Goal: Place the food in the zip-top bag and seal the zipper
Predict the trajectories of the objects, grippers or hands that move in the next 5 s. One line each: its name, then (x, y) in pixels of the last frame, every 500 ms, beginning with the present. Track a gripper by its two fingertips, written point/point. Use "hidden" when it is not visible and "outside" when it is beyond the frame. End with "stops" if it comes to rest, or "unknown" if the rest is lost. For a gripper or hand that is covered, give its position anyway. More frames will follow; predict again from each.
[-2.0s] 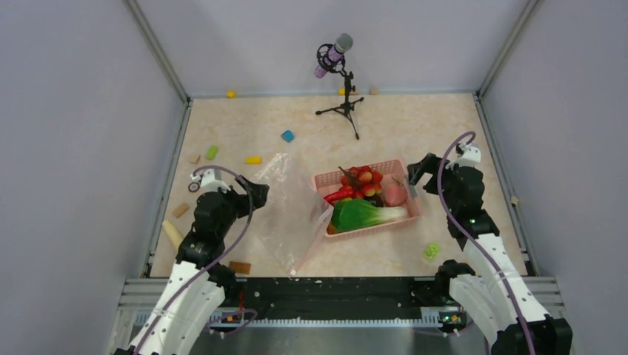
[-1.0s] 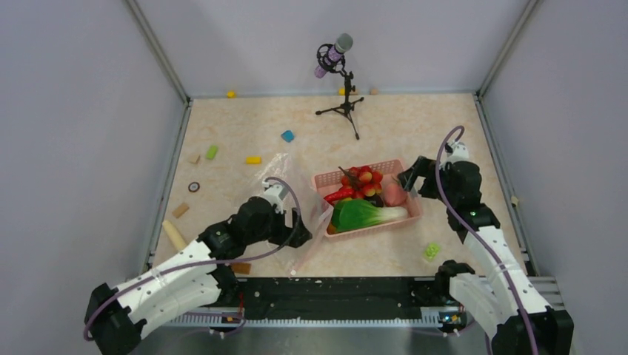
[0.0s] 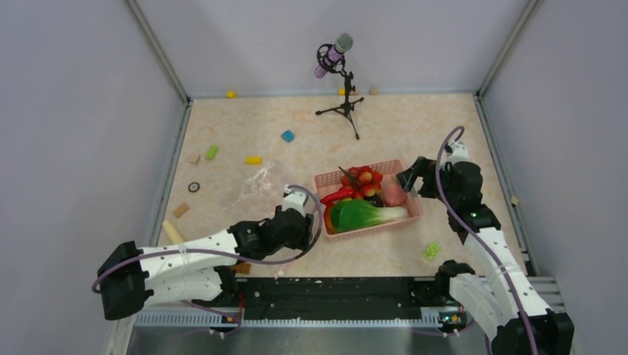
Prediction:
clear zip-top bag: (271, 213) (272, 204) (273, 194) (270, 185) (265, 179) (268, 179) (271, 188) (265, 191) (271, 197) (281, 192) (283, 180)
left gripper: (311, 231)/(307, 243) (298, 222)/(295, 231) (284, 212)/(281, 217) (278, 206)/(275, 209) (279, 204)/(277, 207) (275, 203)/(272, 206) (270, 201)/(267, 204) (251, 200)/(248, 203) (262, 191)/(253, 196) (283, 186)/(274, 194) (284, 195)/(280, 198)
right gripper: (395, 176)/(405, 192) (379, 183)/(392, 200) (361, 192)/(377, 208) (328, 201)/(341, 218) (297, 199)/(298, 220) (284, 198)/(290, 215) (300, 186)/(302, 191) (296, 190)/(298, 194) (287, 195)/(289, 199) (294, 185)/(296, 189) (306, 184)/(308, 188)

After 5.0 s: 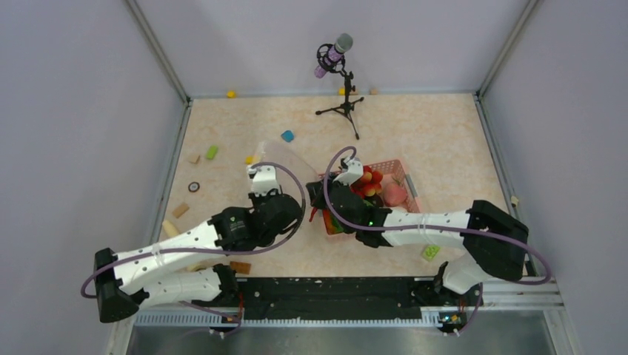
clear zip-top bag: (283, 179) (270, 177) (264, 179) (273, 178) (276, 177) (277, 176) (279, 176) (280, 176) (281, 178) (278, 180) (291, 187)
green and white bok choy: (365, 214) (365, 214) (365, 214) (365, 214) hidden hidden (362, 213) (357, 206) (342, 202) (315, 222) (308, 213)
left gripper: (284, 195)/(280, 198) (256, 199)/(253, 202) (259, 199)/(256, 202) (263, 198)/(260, 201) (266, 198)/(263, 201) (267, 198)/(264, 201) (269, 197)/(266, 200) (270, 197)/(267, 200) (271, 197)/(268, 200) (274, 199)/(271, 202) (286, 206)/(284, 210)
right gripper: (306, 184)/(308, 188) (311, 186)/(314, 190) (292, 207)/(309, 223) (338, 230)/(361, 243) (333, 230)/(361, 242) (332, 225)/(359, 236) (341, 213)/(359, 228) (346, 202)/(354, 214) (341, 193)/(345, 204) (317, 214)/(320, 223) (315, 206)/(316, 214)

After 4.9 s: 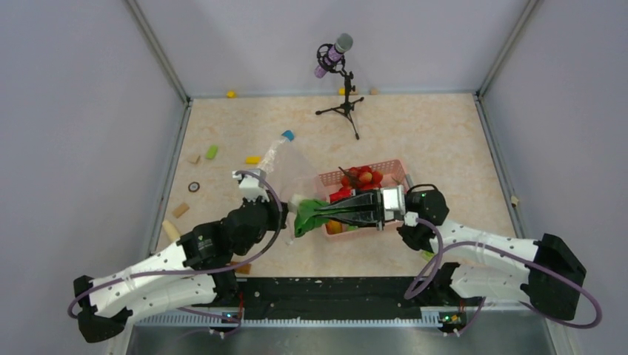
clear zip-top bag: (290, 186) (299, 195) (298, 195) (296, 193) (301, 190) (287, 192) (289, 197) (292, 202) stops
green and white bok choy: (309, 214) (302, 204) (297, 195) (291, 183) (303, 182) (292, 196) (291, 201) (291, 206) stops
yellow-green fruit: (349, 212) (349, 212) (349, 212) hidden hidden hidden hidden (349, 212) hidden hidden (380, 191)
left gripper: (286, 205)/(284, 209) (288, 212)/(286, 216) (292, 208)/(290, 212) (296, 199)/(294, 203) (302, 200)/(300, 204) (274, 192)/(272, 195) (276, 195)/(274, 198) (280, 198)/(278, 202) stops
right gripper: (316, 207)/(317, 216) (306, 197)/(308, 204) (299, 188)/(301, 195) (290, 176)/(292, 185) (304, 172)/(303, 185) (309, 174)/(290, 198) (325, 183)/(316, 205) (342, 194)/(343, 212) (341, 199)/(348, 217) (343, 201)/(351, 217) (368, 193)/(365, 207)

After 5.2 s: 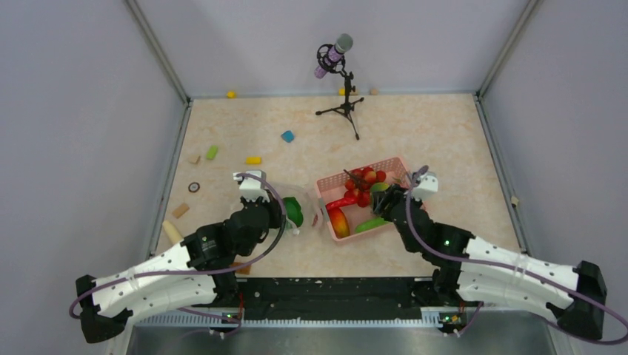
clear zip-top bag: (294, 208) (296, 209) (297, 210) (297, 208) (290, 205) (284, 207) (278, 209) (272, 206) (266, 195) (265, 187) (266, 189)
green and white bok choy: (289, 212) (292, 213) (294, 214) (296, 212) (292, 210) (287, 212) (282, 214) (277, 212) (274, 205) (274, 199) (276, 200)
yellow-green fruit: (380, 191) (340, 200) (308, 208) hidden hidden hidden hidden (274, 199) (262, 191) (254, 189) (257, 190)
left gripper: (277, 201)/(275, 205) (279, 203)/(277, 207) (283, 205)/(281, 209) (288, 205)/(286, 209) (282, 205)/(280, 209) (277, 203)/(276, 207) (273, 201)/(272, 204) (269, 200)/(268, 204) (262, 199)/(260, 203) (249, 194)/(247, 198) (250, 195)/(248, 198)
right gripper: (387, 185)/(373, 200) (349, 194)/(337, 209) (313, 199)/(305, 215) (291, 190)/(294, 207) (282, 190)/(289, 207) (292, 199)/(298, 213) (302, 207)/(308, 219) (302, 207)/(306, 215) (285, 185)/(286, 189) (281, 164)/(283, 168) (288, 166)/(289, 171)

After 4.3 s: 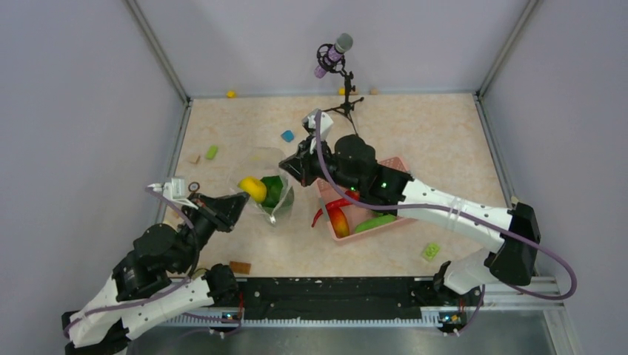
clear zip-top bag: (264, 186) (266, 188) (268, 190) (270, 192) (272, 194) (273, 196) (275, 198) (277, 200) (279, 201) (281, 203) (283, 205)
green and white bok choy: (274, 198) (275, 199) (277, 201) (279, 202) (280, 203) (282, 204) (283, 205) (285, 207) (287, 208) stops
yellow-green fruit: (253, 188) (256, 190) (258, 191) (261, 193) (264, 194) (266, 195) (269, 197) (272, 198) (274, 200) (277, 201) (280, 202)
right gripper: (279, 163)/(281, 167) (285, 165)/(287, 170) (292, 168)/(293, 174) (299, 170)/(300, 177) (306, 172)/(306, 181) (313, 175)/(312, 184) (320, 177)/(319, 188) (326, 179)/(325, 191) (333, 182)/(332, 195) (340, 184)/(338, 198) (347, 186)/(344, 202)

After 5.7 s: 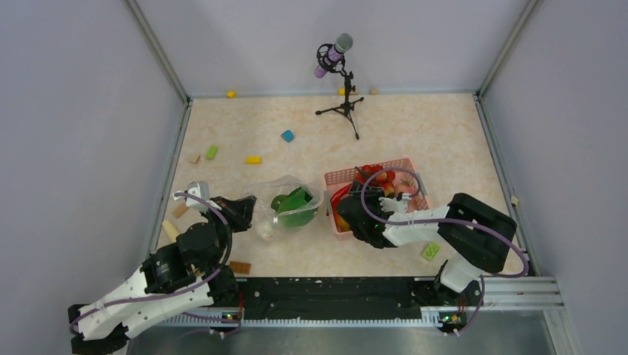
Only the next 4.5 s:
right gripper: (354, 183)/(350, 198) (356, 183)/(351, 197) (352, 191)/(355, 206) (344, 210)/(362, 224) (343, 209)/(361, 222) (344, 202)/(358, 213) (345, 195)/(354, 205) (345, 187)/(351, 196) (348, 187)/(352, 196) (351, 187)/(356, 196)

